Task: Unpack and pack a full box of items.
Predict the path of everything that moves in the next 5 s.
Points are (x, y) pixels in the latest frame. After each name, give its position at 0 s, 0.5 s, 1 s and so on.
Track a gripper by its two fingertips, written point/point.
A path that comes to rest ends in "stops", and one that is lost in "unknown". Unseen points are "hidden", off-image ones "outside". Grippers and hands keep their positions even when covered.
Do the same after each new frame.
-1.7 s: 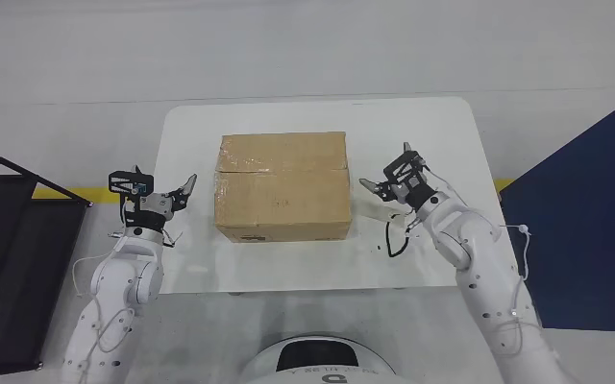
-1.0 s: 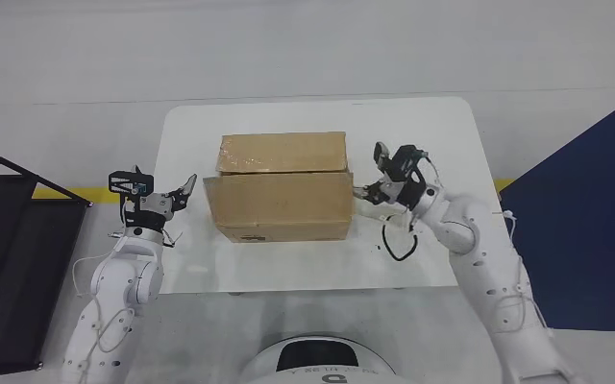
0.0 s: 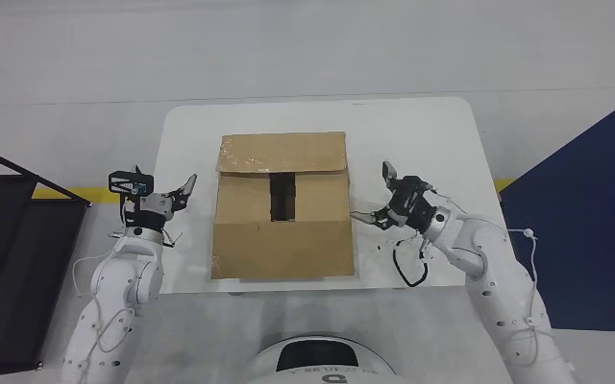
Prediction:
brown cardboard box: (283, 189) (283, 189) (283, 189) (283, 189) (283, 189) (290, 185) (292, 183) stops
robot's left gripper: (133, 168)/(197, 177) (133, 168)/(197, 177) (133, 168)/(197, 177) (133, 168)/(197, 177) (133, 168)/(196, 177) (133, 168)/(197, 177) (133, 168)/(197, 177) (133, 168)/(197, 177) (144, 153)/(210, 169) (213, 136)/(261, 176) (268, 146)/(302, 190)
robot's right gripper: (348, 216)/(379, 165) (321, 189)/(357, 143) (321, 144)/(373, 104) (297, 100)/(345, 58) (299, 188)/(316, 131) (321, 117)/(355, 83) (320, 91)/(345, 64) (297, 97)/(323, 72) (372, 169)/(416, 135) (364, 192)/(406, 162) (347, 215)/(380, 174)

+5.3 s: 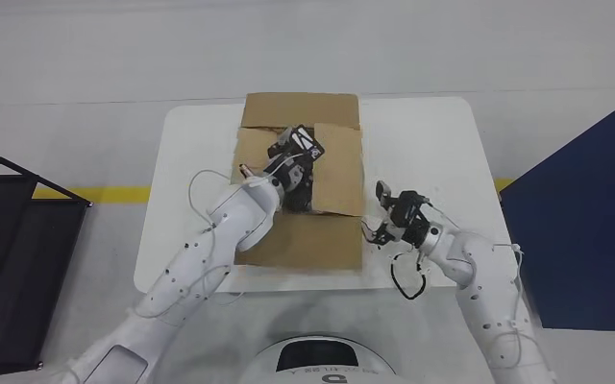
brown cardboard box: (300, 180) (310, 180) stops
robot's left gripper: (283, 129)/(323, 173) (332, 124)/(371, 176) (346, 123)/(381, 174) (179, 95)/(252, 125) (147, 137)/(208, 152) (193, 153)/(243, 174) (200, 158)/(249, 181) (211, 164)/(257, 191) (160, 165)/(213, 183) (93, 179)/(151, 182) (109, 166)/(167, 172)
robot's right gripper: (347, 232)/(373, 184) (392, 231)/(422, 189) (470, 237)/(512, 212) (432, 205)/(481, 168) (387, 194)/(433, 143) (314, 182)/(343, 130) (297, 186)/(313, 134) (273, 171)/(301, 114) (234, 176)/(255, 115) (217, 182)/(237, 123) (287, 189)/(307, 158)

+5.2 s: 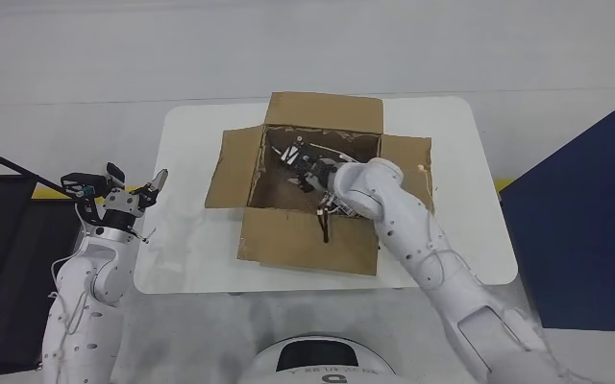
long metal rod with black band: (304, 173) (304, 173) (302, 177) (297, 178) (293, 178) (290, 181) (288, 182) (291, 176) (340, 166) (437, 171) (473, 193)
robot's right gripper: (288, 180)/(303, 158) (284, 176)/(298, 157) (288, 176)/(296, 165) (285, 168)/(285, 167) (297, 168)/(297, 167) (302, 163)/(303, 162) (278, 191)/(300, 155) (277, 178)/(278, 176) (307, 155)/(308, 155) (445, 155)/(446, 154) (465, 193)/(466, 193)

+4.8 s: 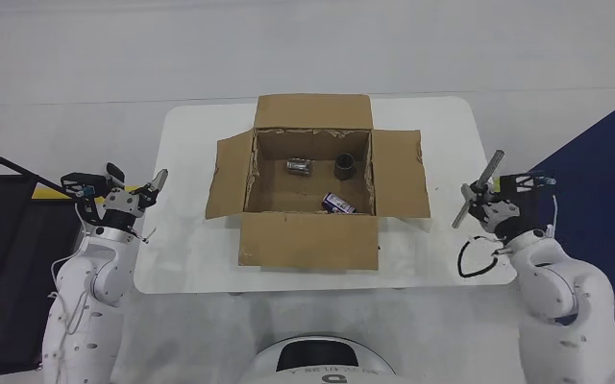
brown cardboard box: (310, 180) (310, 180) (310, 180) (310, 180) (310, 180) (310, 180) (301, 178) (289, 177) (281, 177) stops
long metal rod with black band: (478, 189) (465, 200) (454, 200) (449, 202) (448, 203) hidden (448, 204) stops
short silver metal cylinder: (299, 166) (299, 166) (299, 166) (299, 166) (299, 166) (299, 166) (293, 165) (283, 164) (275, 164) stops
black hollow cylinder: (345, 166) (345, 166) (345, 166) (345, 166) (345, 166) (345, 166) (338, 166) (328, 165) (320, 164) hidden hidden
blue and white can: (338, 204) (338, 204) (338, 204) (338, 204) (338, 204) (338, 204) (331, 204) (321, 203) (312, 203) stops
robot's right gripper: (468, 183)/(469, 183) (459, 195)/(459, 195) (448, 193)/(449, 193) (438, 196)/(448, 196) (447, 180)/(481, 181) (408, 178)/(461, 163) (364, 172)/(408, 149) (331, 169)/(372, 138) (333, 159)/(383, 130) (288, 175)/(326, 129) (254, 191)/(274, 148)

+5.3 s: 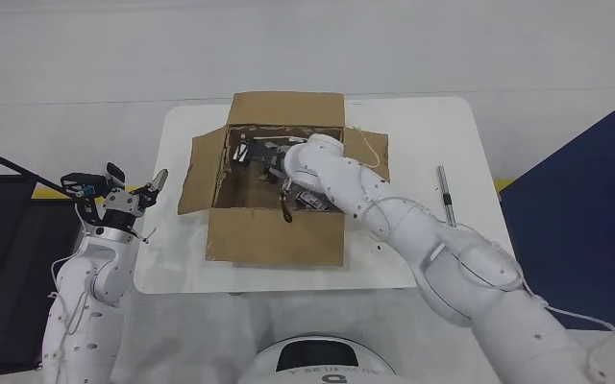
short silver metal cylinder: (275, 164) hidden hidden hidden hidden (264, 165) (255, 154) (253, 140) (258, 124) (308, 123) (390, 130)
robot's right gripper: (259, 180)/(273, 145) (268, 182)/(280, 148) (263, 177)/(272, 154) (259, 188)/(270, 158) (262, 174)/(263, 170) (266, 166)/(266, 165) (262, 160)/(263, 160) (258, 151)/(258, 150) (250, 134)/(251, 133) (330, 128)/(331, 127) (409, 142)/(410, 141)

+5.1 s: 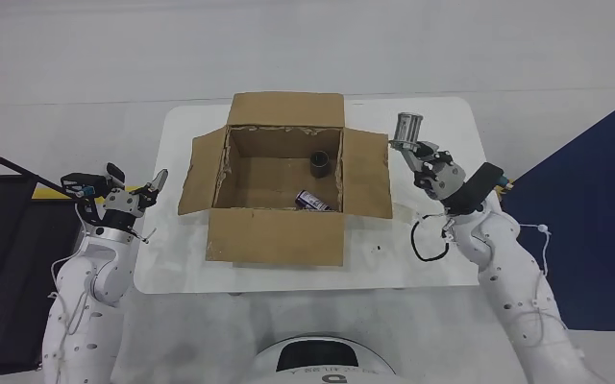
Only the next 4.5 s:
short silver metal cylinder: (406, 132) (412, 152) (418, 172) (419, 182) (416, 185) (415, 184) (415, 182) (415, 182) hidden hidden
robot's right gripper: (409, 142)/(410, 141) (431, 168)/(432, 168) (429, 180)/(429, 181) (422, 186)/(422, 186) (423, 184)/(426, 186) (436, 164)/(443, 169) (414, 164)/(423, 145) (404, 163)/(418, 138) (311, 178)/(344, 142) (279, 173)/(322, 141)

